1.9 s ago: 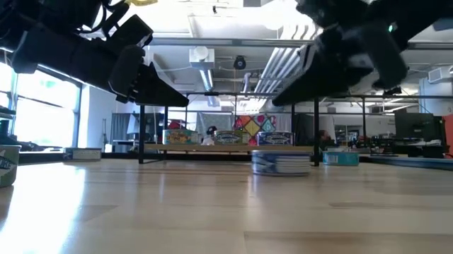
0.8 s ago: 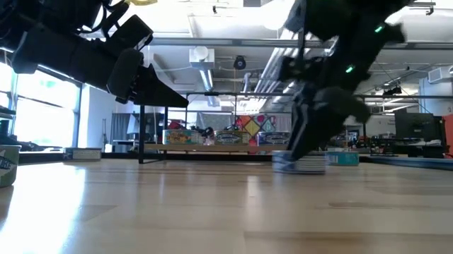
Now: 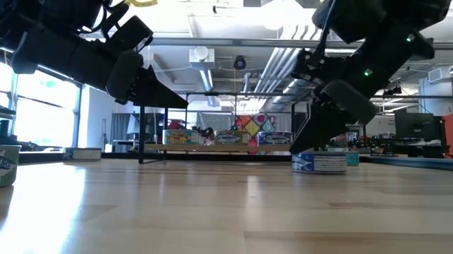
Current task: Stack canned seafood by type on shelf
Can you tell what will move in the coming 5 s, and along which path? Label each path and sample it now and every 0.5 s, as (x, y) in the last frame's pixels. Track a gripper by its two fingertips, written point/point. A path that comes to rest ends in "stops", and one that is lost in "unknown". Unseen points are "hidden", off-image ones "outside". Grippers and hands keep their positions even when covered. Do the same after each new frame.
blue albacore tuna can: (319, 162) (319, 162) (273, 164) (274, 164) (272, 163) (256, 162) (241, 160) (234, 161) (224, 162) (216, 163) (220, 164)
robot's left gripper: (185, 106)/(186, 106) (185, 106)/(186, 106) (184, 107)/(185, 107) (184, 108)/(186, 109) (184, 108)/(185, 109) (183, 109)/(185, 109) (183, 109)/(184, 110) (194, 111)/(192, 111) (199, 150)/(198, 153) (175, 131)/(172, 132) (195, 146)/(194, 149)
robot's right gripper: (293, 152)/(292, 150) (302, 148)/(304, 147) (268, 134)/(268, 134) (280, 149)/(272, 144) (275, 166)/(272, 163) (256, 136)/(256, 136) (234, 106)/(234, 106) (259, 135)/(260, 131) (260, 154)/(259, 155) (262, 150)/(262, 149) (246, 166)/(232, 154)

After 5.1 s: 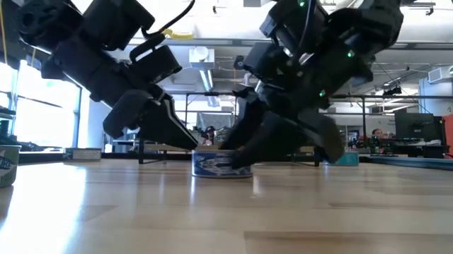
blue albacore tuna can: (222, 164) (205, 163) (226, 144) (240, 160) (245, 165) (234, 165) (221, 165) (214, 164) (209, 161) (211, 154) (214, 147)
robot's left gripper: (195, 147)/(194, 150) (196, 123)/(195, 125) (186, 103)/(185, 107) (184, 104)/(183, 108) (195, 126)/(191, 129) (208, 143)/(208, 147) (191, 121)/(188, 122) (201, 128)/(197, 130) (203, 145)/(192, 156) (199, 162)/(198, 162) (212, 123)/(212, 123)
robot's right gripper: (238, 176)/(227, 164) (225, 180)/(225, 180) (233, 123)/(233, 123) (239, 112)/(238, 112) (273, 152)/(272, 149) (274, 163)/(268, 165) (271, 130)/(261, 132) (245, 160)/(231, 146) (228, 155)/(224, 148) (238, 110)/(228, 108) (243, 124)/(232, 114)

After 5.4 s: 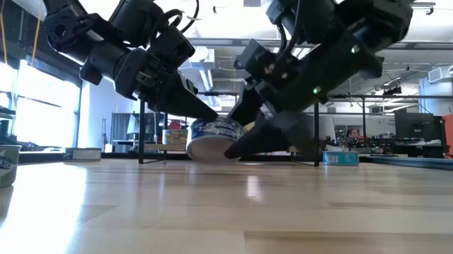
blue albacore tuna can: (217, 141) (224, 139) (247, 126) (270, 113) (271, 122) (272, 128) stops
robot's left gripper: (216, 117)/(216, 117) (213, 115)/(212, 115) (188, 82)/(188, 82) (187, 91)/(187, 91) (188, 89)/(188, 90) (188, 89)/(188, 90) (191, 85)/(190, 85) (190, 78)/(190, 78) (191, 76)/(191, 76) (169, 31)/(167, 30) (81, 104)/(79, 104)
robot's right gripper: (228, 153)/(221, 132) (228, 137)/(226, 127) (251, 85)/(251, 79) (267, 112)/(268, 107) (270, 125)/(269, 118) (271, 127)/(269, 117) (247, 78)/(251, 76) (250, 52)/(241, 63) (419, 81)/(414, 82) outside (331, 115)/(331, 115)

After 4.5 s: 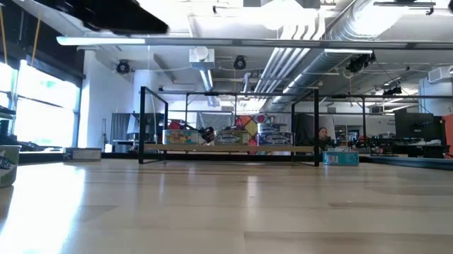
green seafood can: (3, 167) (3, 167) (6, 167) (132, 163) (168, 161) (172, 157) (175, 152) (171, 138) (160, 143) (157, 143) (161, 137)
robot's left gripper: (169, 31)/(167, 30) (81, 104)/(79, 104) outside (145, 93)/(145, 93) (171, 126)/(165, 131) (169, 165)/(168, 167) (166, 141)/(166, 141) (161, 114)/(161, 114) (157, 115)/(157, 115) (157, 115)/(157, 115) (161, 103)/(161, 103)
robot's right gripper: outside (331, 115)/(331, 115) (289, 126)/(289, 126) (289, 126)/(289, 126) (288, 125)/(288, 125) (287, 123)/(287, 123) (250, 63)/(251, 67) (235, 112)/(229, 104) (185, 144)/(179, 126) (178, 142)/(174, 128) (172, 155)/(170, 140)

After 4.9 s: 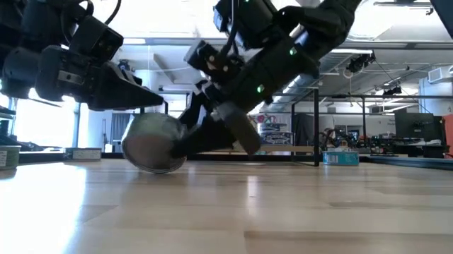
green seafood can: (154, 143) (188, 112) (216, 90) (223, 107) (231, 123) (231, 128) stops
robot's left gripper: (161, 103)/(161, 103) (162, 100)/(162, 100) (149, 103)/(149, 103) (151, 101)/(151, 101) (151, 101)/(151, 101) (151, 102)/(151, 102) (150, 104)/(150, 104) (143, 103)/(143, 103) (149, 98)/(149, 98) (164, 86)/(164, 86) (164, 88)/(164, 88)
robot's right gripper: (172, 151)/(169, 136) (184, 143)/(184, 137) (231, 80)/(233, 77) (233, 114)/(234, 109) (237, 126)/(237, 118) (237, 126)/(237, 118) (223, 96)/(225, 92) (186, 118)/(192, 115) (232, 30)/(235, 39) (252, 3)/(250, 16) (324, 84)/(326, 85)

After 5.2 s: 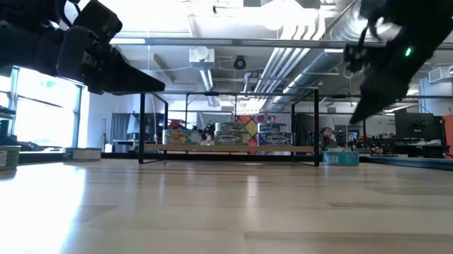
teal yellowfin tuna can: (341, 158) (341, 158) (341, 158) (343, 159) (362, 162) (308, 152) (272, 168) (269, 164) (266, 161) (252, 159) (194, 161)
robot's left gripper: (164, 88)/(164, 88) (165, 89)/(165, 89) (164, 91)/(164, 91) (164, 91)/(164, 91) (164, 90)/(164, 90) (164, 90)/(164, 90) (161, 90)/(161, 90) (174, 65)/(174, 65) (254, 139)/(251, 139) (230, 160)/(230, 160) (180, 150)/(180, 150)
robot's right gripper: (350, 122)/(353, 118) (340, 144)/(341, 138) (341, 151)/(340, 146) (351, 161)/(351, 160) (362, 158)/(362, 158) (268, 157)/(269, 157) (183, 77)/(183, 77) (306, 76)/(305, 77) (303, 113)/(302, 113) stops

